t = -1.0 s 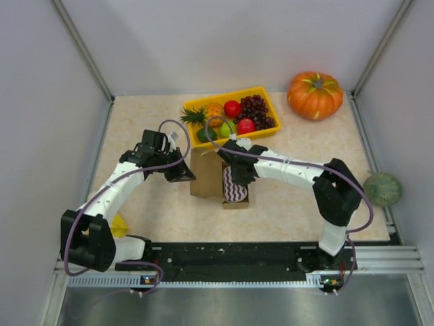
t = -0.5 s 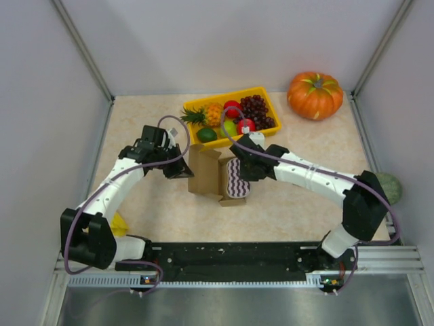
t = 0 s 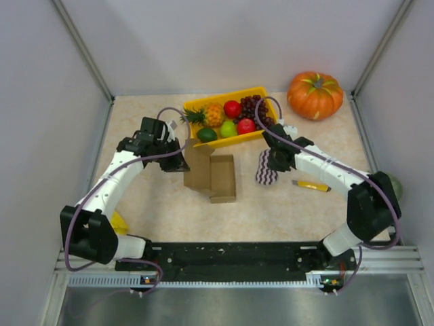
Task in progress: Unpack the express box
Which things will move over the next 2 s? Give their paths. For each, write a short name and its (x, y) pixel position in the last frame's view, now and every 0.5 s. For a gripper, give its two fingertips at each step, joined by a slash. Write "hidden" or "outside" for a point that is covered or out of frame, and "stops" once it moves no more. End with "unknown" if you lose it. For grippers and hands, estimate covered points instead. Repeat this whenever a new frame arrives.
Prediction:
purple and white zigzag sponge: (267, 168) (267, 179) (276, 186) (285, 193) (285, 193)
left gripper: (190, 170)/(188, 167) (198, 166)/(185, 135) (193, 165)/(176, 135) (188, 164)/(167, 136) (171, 168)/(146, 144)
right gripper: (270, 168)/(275, 170) (268, 176)/(282, 180) (278, 175)/(292, 179) (287, 174)/(302, 178) (341, 183)/(357, 193)

